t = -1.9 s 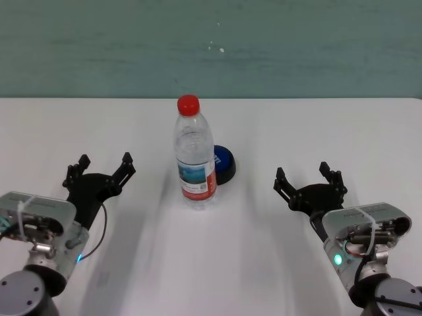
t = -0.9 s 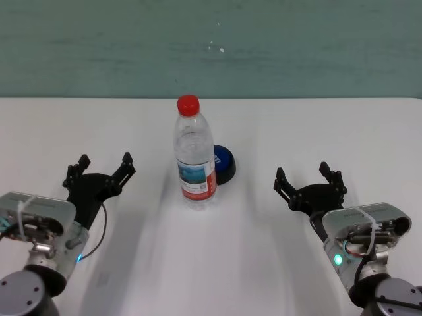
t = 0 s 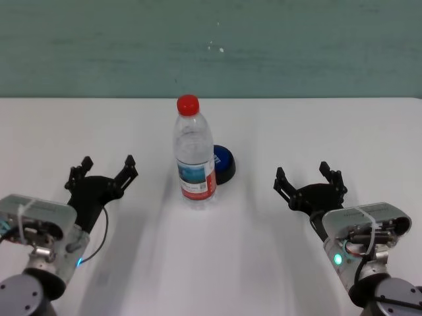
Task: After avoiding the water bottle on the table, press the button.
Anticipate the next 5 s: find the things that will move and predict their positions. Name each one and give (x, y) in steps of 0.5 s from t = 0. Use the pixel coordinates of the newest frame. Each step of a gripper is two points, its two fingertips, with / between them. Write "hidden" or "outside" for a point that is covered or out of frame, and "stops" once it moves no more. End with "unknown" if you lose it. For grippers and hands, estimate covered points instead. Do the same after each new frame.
robot's left gripper: (78, 152)/(121, 159) (84, 158)/(126, 166) (84, 162)/(127, 172) (81, 165)/(124, 176) (81, 170)/(124, 182) (86, 176)/(128, 191) (90, 180)/(133, 196) (98, 182)/(140, 201) (106, 183)/(147, 201) (114, 181)/(155, 200) (122, 180)/(162, 199)

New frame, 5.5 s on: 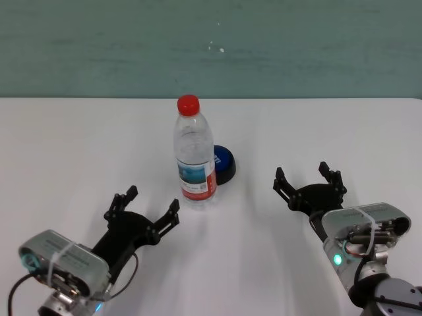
robot's left gripper: (127, 178)/(167, 197) (131, 175)/(171, 193) (133, 171)/(173, 190) (134, 170)/(174, 188) (136, 170)/(176, 188) (137, 170)/(177, 188) (136, 170)/(176, 188) (136, 169)/(176, 187) (136, 169)/(176, 186) (134, 168)/(174, 185) (124, 167)/(165, 184)

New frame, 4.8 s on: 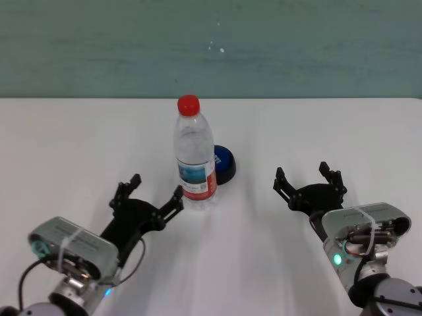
robot's left gripper: (129, 167)/(169, 184) (115, 168)/(156, 184) (102, 165)/(143, 180) (95, 160)/(137, 175) (95, 150)/(137, 164) (99, 140)/(140, 154) (105, 130)/(145, 145) (110, 122)/(150, 137) (113, 116)/(153, 132) (117, 114)/(156, 130) (120, 113)/(159, 129)

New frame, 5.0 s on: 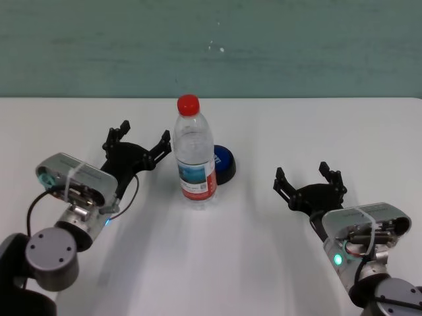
robot's left gripper: (120, 113)/(159, 129) (121, 112)/(160, 128) (117, 109)/(156, 125) (102, 110)/(142, 124) (85, 118)/(126, 131) (75, 130)/(118, 144) (74, 146)/(117, 161) (84, 157)/(126, 175) (95, 165)/(137, 184) stops
robot's right gripper: (277, 165)/(318, 160) (277, 165)/(318, 160) (277, 165)/(318, 160) (277, 165)/(318, 160) (277, 165)/(318, 160) (277, 165)/(318, 160) (277, 165)/(318, 160) (277, 165)/(318, 160) (277, 165)/(317, 160) (278, 161)/(318, 155) (281, 150)/(320, 143)

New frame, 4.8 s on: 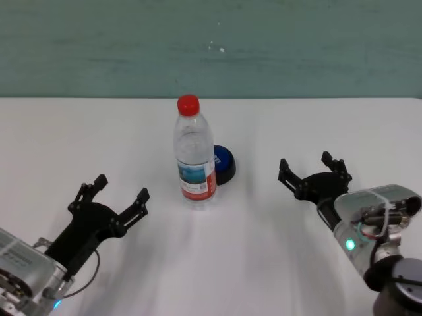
robot's right gripper: (280, 155)/(320, 149) (280, 142)/(319, 135) (278, 134)/(317, 126) (276, 131)/(313, 122) (266, 127)/(303, 117) (252, 124)/(288, 114) (240, 122)/(275, 111) (229, 120)/(263, 109) (220, 125)/(253, 114) (218, 133)/(250, 122) (218, 140)/(250, 129)

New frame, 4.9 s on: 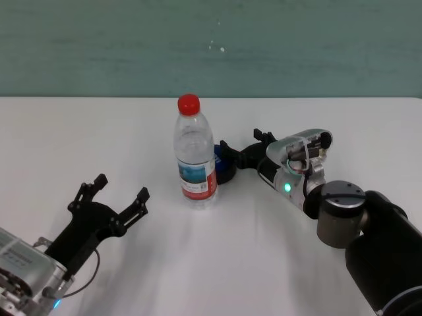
robot's right gripper: (218, 139)/(250, 128) (218, 143)/(250, 133) (222, 139)/(254, 128) (230, 131)/(264, 121) (243, 131)/(278, 122) (252, 133)/(290, 124) (256, 134)/(295, 124) (254, 139)/(294, 130) (245, 149)/(285, 139) (231, 156)/(271, 145) (225, 160)/(264, 148)

